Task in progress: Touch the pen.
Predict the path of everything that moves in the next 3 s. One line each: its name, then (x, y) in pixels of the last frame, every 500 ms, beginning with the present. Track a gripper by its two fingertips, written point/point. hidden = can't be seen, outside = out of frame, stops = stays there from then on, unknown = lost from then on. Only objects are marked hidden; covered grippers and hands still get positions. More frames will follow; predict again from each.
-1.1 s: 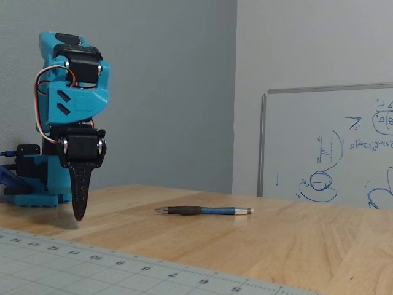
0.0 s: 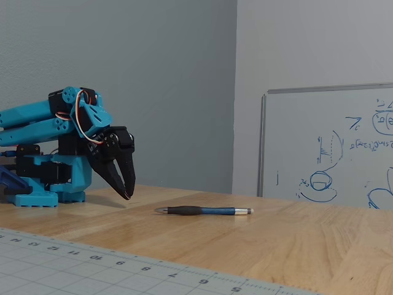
black robot gripper: (128, 200)/(130, 197) (153, 198)/(155, 196) (178, 197)/(180, 195) (201, 198)/(204, 196) (214, 208)/(217, 205) stops

